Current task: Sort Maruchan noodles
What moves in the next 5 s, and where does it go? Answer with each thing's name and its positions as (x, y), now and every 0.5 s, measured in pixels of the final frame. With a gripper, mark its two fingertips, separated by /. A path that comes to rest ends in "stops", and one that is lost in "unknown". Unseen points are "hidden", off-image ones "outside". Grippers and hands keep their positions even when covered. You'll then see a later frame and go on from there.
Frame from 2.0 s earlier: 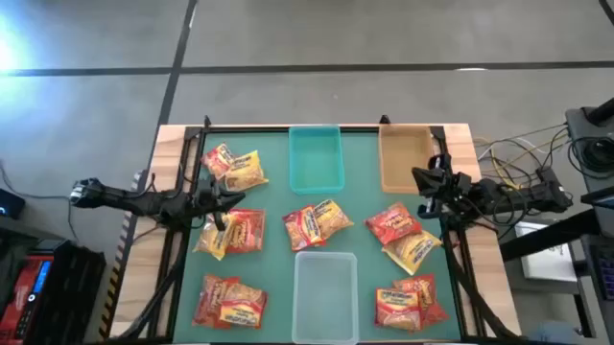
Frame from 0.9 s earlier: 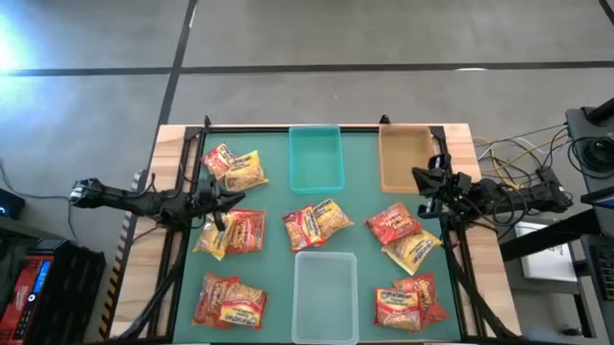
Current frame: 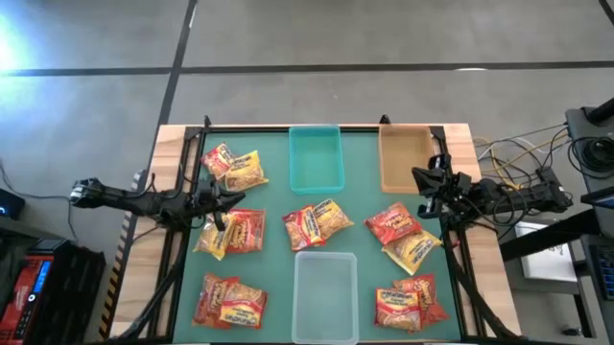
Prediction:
robot's right gripper: (401, 174)/(401, 174) (401, 174)/(401, 174) (401, 174)/(401, 174) (401, 174)/(401, 174) (401, 174)/(401, 174) (401, 174)/(401, 174) (401, 174)/(401, 174) (389, 183)/(389, 183) (383, 191)/(383, 191) stops

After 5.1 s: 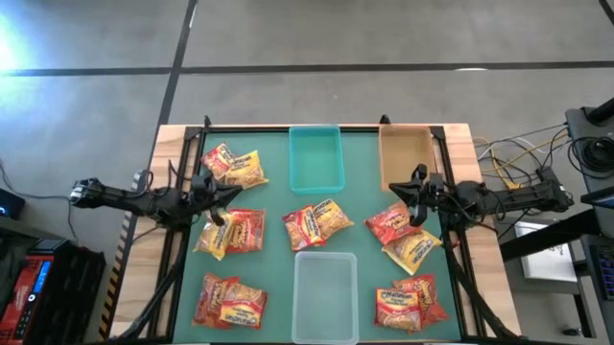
robot's left gripper: (242, 187)/(242, 187) (241, 185)/(241, 185) (239, 183)/(239, 183) (238, 181)/(238, 181) (242, 178)/(242, 178) (273, 195)/(273, 195) (292, 222)/(292, 222) (290, 235)/(290, 235) (294, 234)/(294, 234) (304, 237)/(304, 237) (307, 232)/(307, 232)
robot's right gripper: (384, 189)/(384, 189) (392, 188)/(392, 188) (385, 202)/(386, 199) (389, 217)/(392, 211) (391, 228)/(395, 222) (372, 227)/(375, 221) (353, 234)/(356, 227) (338, 235)/(342, 228) (328, 236)/(332, 228) (327, 225)/(331, 218) (328, 221)/(332, 214)

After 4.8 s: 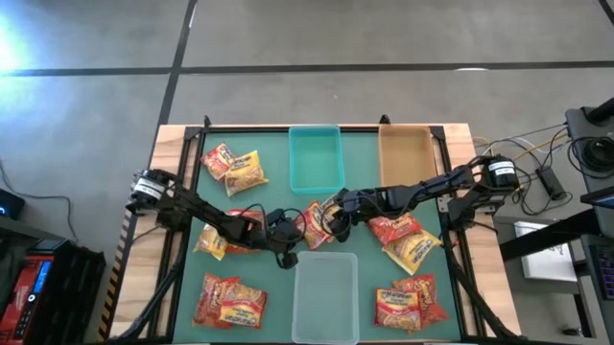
robot's left gripper: (305, 238)/(305, 238) (306, 226)/(306, 226) stops

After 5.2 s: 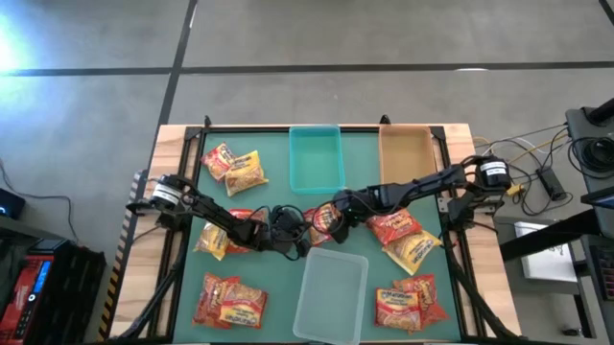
robot's left gripper: (308, 225)/(308, 225) (311, 224)/(311, 224) (313, 220)/(313, 220) (308, 209)/(308, 209) (302, 209)/(302, 209) (293, 211)/(293, 211) (298, 233)/(298, 233) stops
robot's right gripper: (328, 231)/(335, 223) (327, 231)/(332, 223) (326, 230)/(330, 223) (326, 228)/(328, 223) (321, 226)/(323, 221) (320, 227)/(320, 224) (319, 229)/(320, 227) (319, 229)/(319, 226) (318, 225)/(320, 218) (320, 230)/(324, 221) (314, 229)/(318, 221)

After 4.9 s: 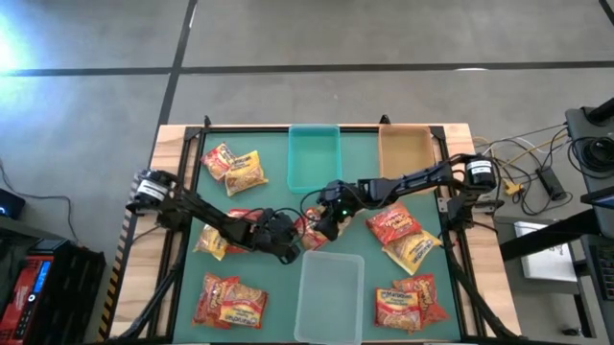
red noodle packet: (313, 228) (314, 227) (315, 222) (318, 221) (322, 221) (321, 221) (316, 212) (312, 169) (313, 142) (317, 139) (318, 137)
robot's left gripper: (298, 230)/(298, 230) (300, 225)/(300, 225) (298, 223)/(298, 223) (292, 214)/(292, 214) stops
robot's right gripper: (314, 229)/(318, 221) (315, 228)/(318, 221) (316, 220)/(319, 215) (317, 215)/(319, 209) (322, 218)/(324, 213) (322, 217)/(323, 212) (316, 211)/(317, 205) (313, 168)/(314, 162) (316, 144)/(317, 137) (318, 142)/(319, 135) (318, 138)/(320, 130)

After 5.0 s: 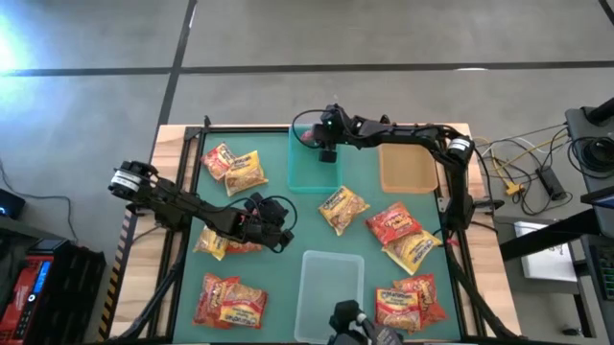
yellow noodle packet: (343, 210) (343, 210) (343, 210) (343, 210) (343, 210) (343, 210) (340, 210) (333, 212) (329, 214) (319, 218) (319, 218)
robot's left gripper: (288, 211)/(288, 211) (288, 211)/(288, 211) (288, 211)/(288, 211) (288, 211)/(288, 211) (290, 211)/(290, 211) (299, 222)/(299, 222) (303, 221)/(303, 221) (304, 220)/(304, 220) (303, 219)/(303, 219) (303, 213)/(303, 213) (318, 222)/(318, 222)
robot's right gripper: (318, 138)/(320, 130) (319, 126)/(321, 116) (320, 116)/(324, 107) (329, 141)/(332, 134) (340, 189)/(342, 182) (357, 205)/(357, 198) (350, 220)/(351, 215) (351, 221)/(351, 217) (342, 222)/(342, 219) (333, 228)/(333, 225) (343, 229)/(343, 223)

